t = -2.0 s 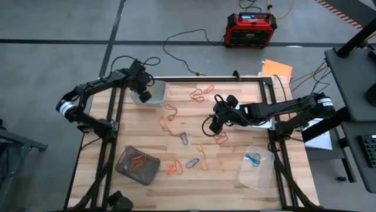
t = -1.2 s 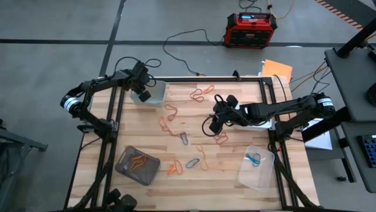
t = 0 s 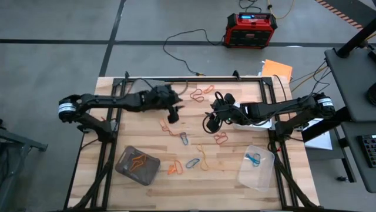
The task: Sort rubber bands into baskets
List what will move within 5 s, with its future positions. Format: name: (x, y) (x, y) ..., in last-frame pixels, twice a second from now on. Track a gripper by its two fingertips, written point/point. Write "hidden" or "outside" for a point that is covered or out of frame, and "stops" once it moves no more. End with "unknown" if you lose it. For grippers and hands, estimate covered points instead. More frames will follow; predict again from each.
red rubber band: (173, 132) (173, 132) (173, 132) (173, 132) (173, 132) (173, 132) (173, 133) (174, 133) (176, 132) (182, 131) (185, 130)
robot's left gripper: (183, 101)/(184, 105) (185, 110)/(186, 115) (180, 124)/(180, 129) (170, 128)/(169, 133) (166, 130)/(164, 135) (170, 131)/(169, 136) (175, 135)/(174, 140) (176, 134)/(176, 137) (176, 134)/(176, 134) (181, 127)/(181, 127) (185, 124)/(185, 124)
robot's right gripper: (206, 112)/(210, 106) (206, 113)/(210, 106) (204, 121)/(208, 115) (212, 135)/(216, 129) (219, 141)/(222, 134) (220, 141)/(223, 134) (220, 141)/(223, 134) (220, 141)/(222, 134) (213, 139)/(215, 132) (195, 132)/(196, 125) (190, 132)/(193, 122)

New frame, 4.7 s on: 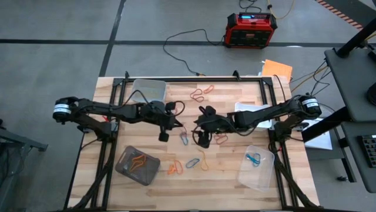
robot's left gripper: (183, 126)/(183, 126) (186, 124)/(186, 124) (188, 126)/(188, 126) (188, 124)/(188, 124) (186, 118)/(185, 125) stops
robot's right gripper: (192, 131)/(194, 123) (186, 133)/(189, 122) (180, 128)/(182, 119) (179, 125)/(179, 125) (183, 125)/(183, 125) (197, 117)/(197, 117) (220, 103)/(220, 103) (244, 100)/(244, 100) (250, 105)/(250, 105) (256, 111)/(256, 111) (254, 112)/(254, 112)

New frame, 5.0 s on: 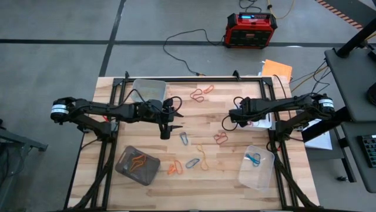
blue rubber band: (184, 138) (184, 138) (184, 138) (184, 138) (184, 138) (184, 138) (191, 129) (197, 126) (200, 125) (202, 123) (202, 122)
robot's left gripper: (183, 117)/(183, 126) (182, 118)/(182, 127) (180, 123)/(180, 131) (179, 130)/(179, 137) (182, 132)/(182, 137) (183, 134)/(183, 134) (191, 127)/(191, 127) (198, 123)/(198, 123) (201, 121)/(201, 121) stops
robot's right gripper: (254, 112)/(254, 112) (251, 113)/(255, 110) (243, 111)/(249, 107) (231, 118)/(236, 113) (228, 120)/(233, 115) (221, 121)/(226, 116) (203, 134)/(204, 128) (203, 130)/(205, 124) (201, 129)/(204, 119) (201, 126)/(203, 120) (203, 123)/(203, 123)

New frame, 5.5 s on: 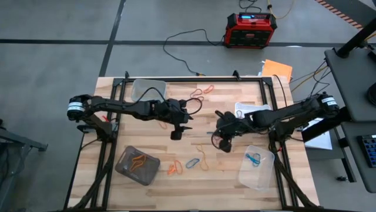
blue rubber band: (213, 133) (237, 155) hidden hidden hidden hidden hidden hidden hidden (248, 163) (248, 163)
yellow rubber band: (203, 158) (203, 158) (203, 158) (203, 158) (203, 158) (203, 158) (203, 158) (203, 158) (201, 152) (197, 137) (191, 125)
robot's left gripper: (193, 120)/(192, 128) (182, 123)/(181, 130) (179, 124)/(178, 132) (179, 125)/(177, 133) (189, 131)/(187, 139) (200, 137)/(197, 144) (201, 144)/(198, 151) (201, 146)/(199, 148) (200, 142)/(200, 142) (199, 129)/(199, 129) (194, 114)/(194, 114)
robot's right gripper: (213, 134)/(213, 134) (241, 160)/(241, 160) (254, 167)/(254, 167) (251, 164)/(254, 162) (231, 141)/(234, 136) (225, 132)/(229, 126) (224, 132)/(228, 126) (224, 132)/(228, 126) (224, 132)/(228, 127) (223, 130)/(226, 124) (221, 128)/(226, 123)

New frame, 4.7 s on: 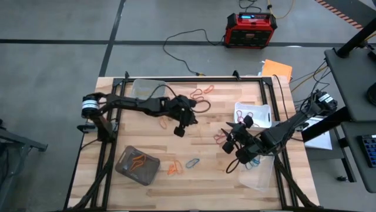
yellow rubber band: (196, 131) (188, 121) (173, 105) (151, 88) (145, 87) (146, 91) (147, 94) (148, 95) hidden hidden (148, 95)
robot's left gripper: (197, 123)/(197, 123) (191, 112)/(191, 112) (172, 97)/(172, 97) (153, 77)/(153, 77) (147, 84)/(147, 84) (148, 91)/(148, 91) (149, 93)/(149, 94) (147, 92)/(150, 96) (152, 85)/(154, 91) (158, 109)/(158, 116) (162, 119)/(162, 125)
robot's right gripper: (222, 129)/(226, 123) (221, 128)/(225, 123) (215, 120)/(217, 117) (208, 92)/(208, 92) (211, 85)/(211, 85) (210, 86)/(210, 86) (210, 89)/(210, 89) (211, 91)/(211, 91) (211, 93)/(211, 93) (209, 100)/(209, 100) (208, 106)/(208, 106)

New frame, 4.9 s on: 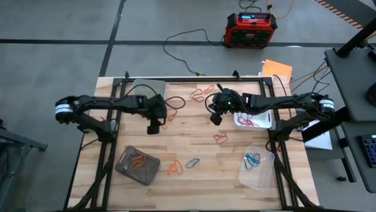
orange rubber band: (163, 122) (163, 122) hidden hidden hidden (142, 161) (139, 165) (136, 169) (134, 171) stops
robot's left gripper: (162, 118)/(162, 124) (162, 124)/(161, 128) (163, 126)/(162, 128) (165, 125)/(165, 125) (158, 129)/(158, 129) (137, 157)/(137, 157) (139, 157)/(139, 157) (157, 142)/(157, 142) (155, 130)/(155, 130) (151, 119)/(151, 119) (151, 117)/(151, 117)
robot's right gripper: (208, 106)/(208, 106) (208, 106)/(208, 106) (208, 106)/(208, 106) (209, 107)/(209, 107) (209, 107)/(209, 107) (209, 108)/(209, 108) (208, 111)/(208, 111) (198, 111)/(198, 111) (187, 113)/(187, 113) (175, 114)/(175, 114) (172, 111)/(173, 111)

